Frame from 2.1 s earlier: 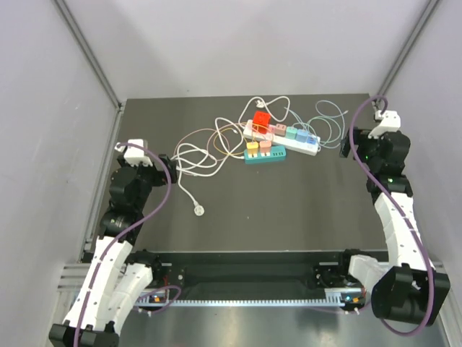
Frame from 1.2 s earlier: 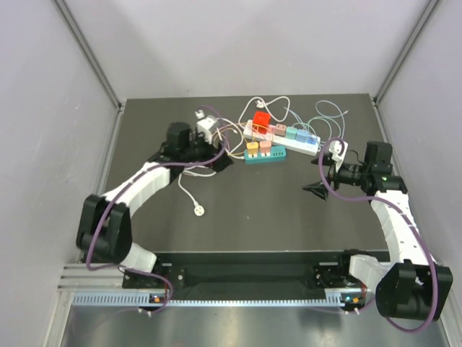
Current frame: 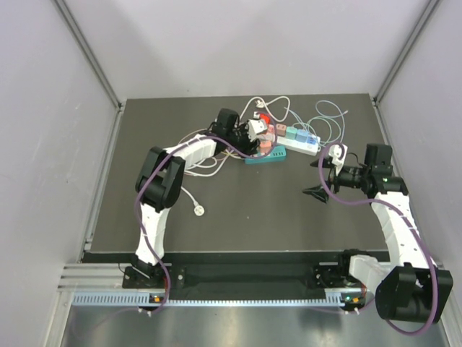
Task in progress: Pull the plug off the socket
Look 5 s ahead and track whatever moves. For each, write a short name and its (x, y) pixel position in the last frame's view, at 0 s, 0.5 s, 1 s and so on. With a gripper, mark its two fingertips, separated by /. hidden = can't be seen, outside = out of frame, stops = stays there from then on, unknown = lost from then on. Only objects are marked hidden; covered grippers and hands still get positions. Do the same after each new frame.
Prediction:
teal power strip: (265, 155) (266, 156) (273, 165) (280, 180) (287, 177) (298, 174) (299, 174) (301, 173) stops
yellow charger plug: hidden hidden (258, 163) (265, 179) (267, 180) (264, 176) (246, 150) (168, 109) (84, 71) (41, 55) hidden
salmon pink charger plug: (265, 146) (265, 147) (269, 155) (275, 171) (282, 171) (292, 167) (293, 168) (296, 167) stops
robot's left gripper: (253, 142)/(257, 152) (254, 148)/(256, 153) (256, 160)/(260, 164) (265, 178)/(269, 181) (266, 176)/(270, 180) (262, 177)/(266, 182) (250, 143)/(254, 151) (171, 100)/(178, 111) (75, 59)/(89, 67) (122, 69)/(135, 72) (139, 109)/(147, 107)
robot's right gripper: (303, 190)/(310, 165) (303, 189)/(310, 165) (294, 166)/(308, 161) (287, 166)/(298, 173) (290, 166)/(293, 168) (307, 162)/(310, 164) (308, 163)/(311, 165) (310, 162)/(313, 165) stops

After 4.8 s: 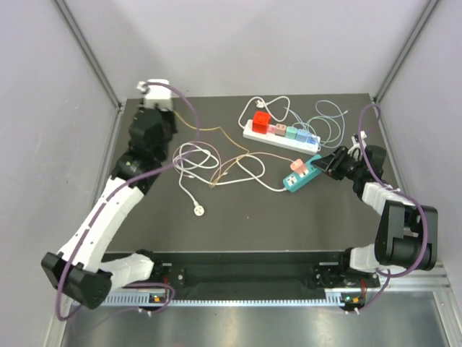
teal power strip: (304, 173) (303, 174) (301, 175) (301, 175) (302, 175) (302, 174) (302, 174) (303, 174) (308, 172) (310, 172) (315, 172)
yellow charger plug: hidden hidden (136, 127) (140, 127) (144, 127) (144, 127) (144, 127) (144, 127) hidden (147, 127) (147, 128)
salmon pink charger plug: (299, 166) (298, 167) (296, 168) (296, 169) (297, 169) (297, 169) (297, 168) (298, 167) (303, 166) (304, 166) (309, 164)
robot's left gripper: (159, 108)/(168, 108) (141, 123)/(147, 118) (133, 127)/(135, 122) (137, 131)/(141, 116) (128, 115)/(136, 100) (167, 157)/(175, 145) (192, 164)/(199, 156) (200, 162)/(200, 162) (192, 150)/(192, 150) (194, 152)/(194, 152) (167, 148)/(167, 148)
robot's right gripper: (313, 162)/(317, 165) (312, 162)/(315, 165) (310, 164)/(313, 166) (310, 164)/(313, 166) (311, 164)/(314, 166) (311, 163)/(314, 166) (312, 163)/(315, 165) (312, 162)/(315, 165) (318, 161)/(321, 163) (319, 161)/(322, 164) (324, 162)/(328, 165)

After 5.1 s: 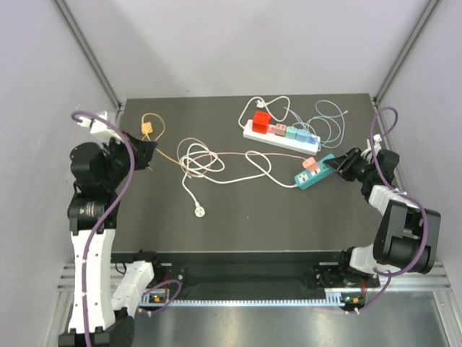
teal power strip: (316, 171) (318, 172) (318, 172) (317, 172) (315, 172) (314, 172) (312, 172) (308, 174) stops
salmon pink charger plug: (311, 164) (313, 165) (313, 165) (312, 165) (310, 165) (309, 166) (306, 166) (302, 170) (298, 173) (299, 173) hidden
robot's left gripper: (155, 141)/(155, 141) (113, 130)/(113, 130) (133, 132)/(133, 132) (147, 127)/(147, 127) (136, 131)/(146, 120) (127, 119)/(141, 108) (192, 138)/(206, 138) (266, 140)/(278, 155) (294, 149)/(308, 162) (295, 159)/(308, 171) (296, 166)/(306, 177)
robot's right gripper: (326, 162)/(330, 165) (329, 162)/(332, 166) (329, 162)/(332, 165) (327, 162)/(330, 165) (326, 162)/(329, 165) (324, 161)/(327, 164) (321, 161)/(324, 163) (314, 163)/(317, 164) stops

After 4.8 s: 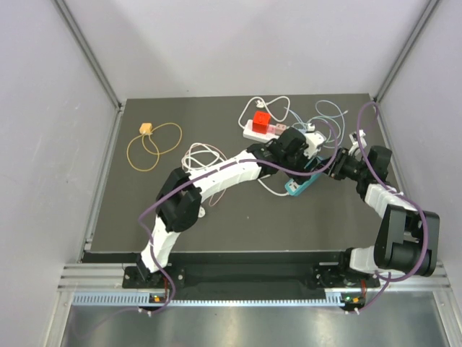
salmon pink charger plug: hidden hidden hidden hidden (267, 150) (229, 116) hidden hidden (144, 154) stops
robot's left gripper: (297, 165)/(308, 178) (299, 168)/(303, 174) (296, 171)/(301, 176) (289, 173)/(294, 178) (266, 149)/(272, 153) (224, 114)/(232, 117) (163, 123)/(171, 120) (136, 143)/(141, 138) (139, 154)/(143, 149) (139, 154)/(146, 140) (129, 138)/(143, 126)

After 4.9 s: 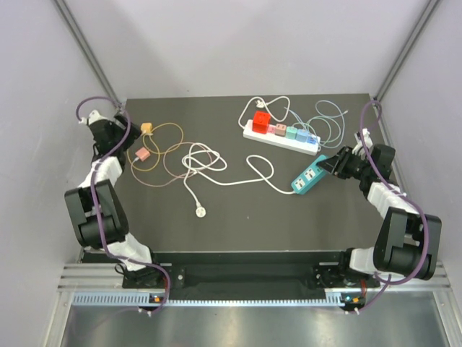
salmon pink charger plug: (143, 154) (143, 154) (143, 154) (143, 154) (143, 154) (142, 155) (139, 160) (139, 165) hidden (144, 165) (143, 164)
robot's left gripper: (126, 140)/(139, 127) (177, 147)/(195, 145) (196, 169)/(213, 176) (201, 172)/(201, 172) (156, 137)/(156, 137) (115, 111)/(115, 111) (86, 88)/(86, 88) (97, 95)/(97, 95) (108, 103)/(108, 103) (128, 141)/(133, 138) (125, 138)/(145, 125)
robot's right gripper: (319, 163)/(323, 165) (319, 163)/(323, 164) (319, 163)/(323, 164) (319, 163)/(323, 164) (320, 163)/(324, 164) (320, 163)/(324, 164) (320, 161)/(324, 163) (326, 156)/(329, 157) stops

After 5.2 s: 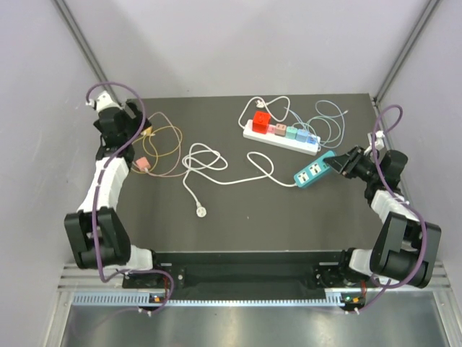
teal power strip: (315, 169) (315, 170) (315, 170) (306, 171) (294, 172) (255, 145) (208, 131) (209, 132) (220, 147) stops
robot's left gripper: (123, 130)/(143, 117) (160, 163)/(175, 153) (179, 186)/(196, 179) (186, 179)/(186, 179) (195, 147)/(195, 147) (196, 126)/(196, 126) (182, 122)/(196, 114) (160, 105)/(179, 100) (154, 145)/(176, 140) (164, 155)/(184, 153) (171, 170)/(190, 170)
robot's right gripper: (326, 159)/(329, 160) (325, 159)/(328, 161) (325, 160)/(329, 161) (325, 160)/(328, 161) (319, 160)/(322, 162) (263, 135)/(266, 135) (210, 118)/(214, 118) (211, 118)/(218, 118) (219, 117)/(234, 114) (250, 111)/(261, 91) (298, 147)/(306, 137)

